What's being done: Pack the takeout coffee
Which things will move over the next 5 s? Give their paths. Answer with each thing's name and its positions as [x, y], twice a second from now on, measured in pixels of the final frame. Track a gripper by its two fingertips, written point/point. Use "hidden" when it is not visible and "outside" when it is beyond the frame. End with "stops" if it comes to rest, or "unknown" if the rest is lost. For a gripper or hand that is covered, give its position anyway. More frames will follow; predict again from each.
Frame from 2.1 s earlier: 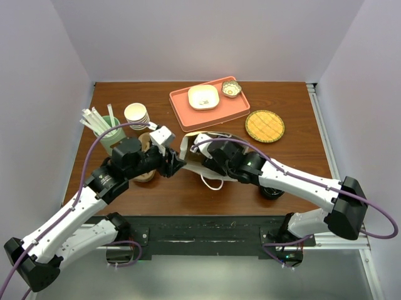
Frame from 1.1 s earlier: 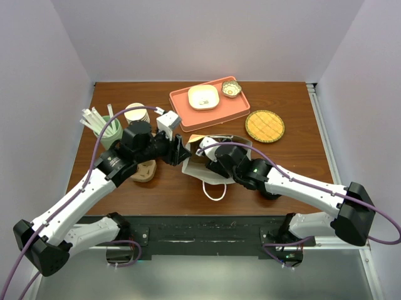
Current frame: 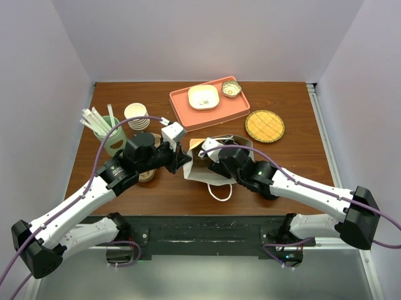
brown paper bag: [219, 159] [218, 159] [219, 160] [218, 159] [217, 157] [217, 157] [216, 154] [215, 152] [215, 150] [217, 151] [221, 154]
robot's right gripper: [224, 162]/[234, 148] [224, 162]/[234, 147] [226, 164]/[235, 149] [223, 162]/[232, 147] [220, 159]/[230, 145] [220, 161]/[230, 147] [219, 158]/[229, 144] [218, 158]/[228, 144] [218, 155]/[229, 142] [221, 159]/[232, 146] [223, 161]/[232, 147]

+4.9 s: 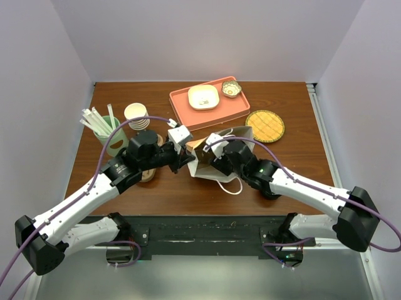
robot's right gripper: [222, 161]/[232, 147] [229, 165]/[235, 148] [234, 169]/[234, 152] [232, 165]/[234, 148] [230, 164]/[233, 148] [226, 162]/[230, 146] [224, 160]/[228, 144] [225, 165]/[230, 144] [230, 165]/[234, 143] stops

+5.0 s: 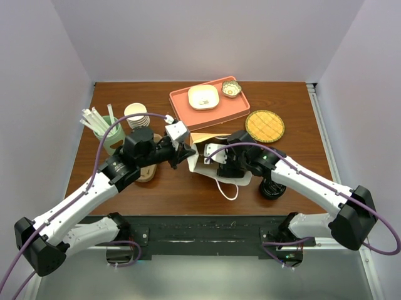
brown paper bag: [221, 157] [220, 156] [220, 154] [219, 150] [219, 147] [218, 146] [216, 148] [215, 149] [213, 148] [210, 143] [208, 144]
robot's left gripper: [195, 151]/[195, 151] [195, 149]/[195, 149] [194, 146]/[194, 146] [192, 143]/[192, 143] [193, 142]/[193, 142] [193, 141]/[193, 141] [190, 142]/[190, 142] [189, 142]/[189, 142] [186, 139]/[190, 141] [181, 130]/[190, 133] [181, 127]/[190, 130]
robot's right gripper: [232, 167]/[235, 144] [232, 165]/[235, 142] [228, 164]/[232, 141] [223, 162]/[226, 138] [220, 160]/[224, 136] [218, 157]/[221, 134] [215, 151]/[217, 140] [212, 145]/[213, 137] [200, 131]/[204, 122] [195, 117]/[203, 107] [193, 118]/[201, 108]

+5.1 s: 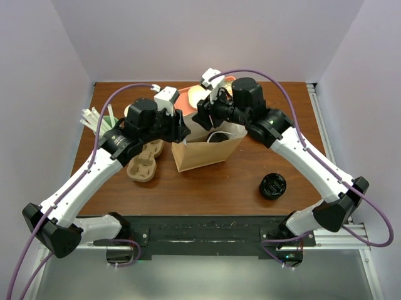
robot's left gripper: [181, 127]/[190, 130] [181, 130]/[189, 133] [178, 130]/[188, 133] [167, 122]/[179, 125] [155, 115]/[169, 118] [151, 115]/[166, 119] [145, 114]/[170, 119] [125, 113]/[152, 115] [93, 114]/[111, 107] [101, 99]/[115, 94] [106, 112]/[116, 109]
robot's right gripper: [193, 118]/[201, 108] [192, 118]/[200, 109] [190, 121]/[198, 112] [189, 130]/[200, 115] [194, 131]/[207, 110] [200, 131]/[211, 108] [210, 52]/[236, 45] [242, 80]/[257, 81] [228, 77]/[243, 78] [225, 71]/[239, 72] [227, 70]/[242, 71]

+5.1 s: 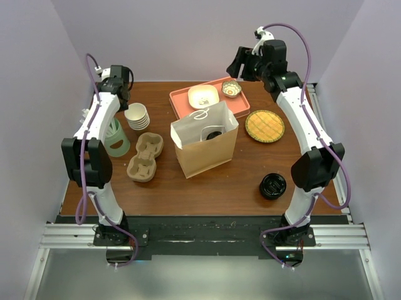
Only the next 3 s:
white wrapped straw: [112, 121] [112, 121] [125, 108] [150, 90] [168, 107] [175, 122] hidden
robot's left gripper: [107, 113]/[116, 111] [107, 111]/[108, 110] [95, 98]/[96, 98] [123, 54]/[125, 54] [163, 78]/[164, 78] [155, 92]/[175, 93] [150, 99]/[169, 102]
robot's right gripper: [228, 70]/[242, 71] [228, 70]/[242, 71] [228, 70]/[243, 72] [236, 66]/[252, 69] [245, 63]/[263, 66] [243, 69]/[264, 73] [243, 90]/[263, 97]

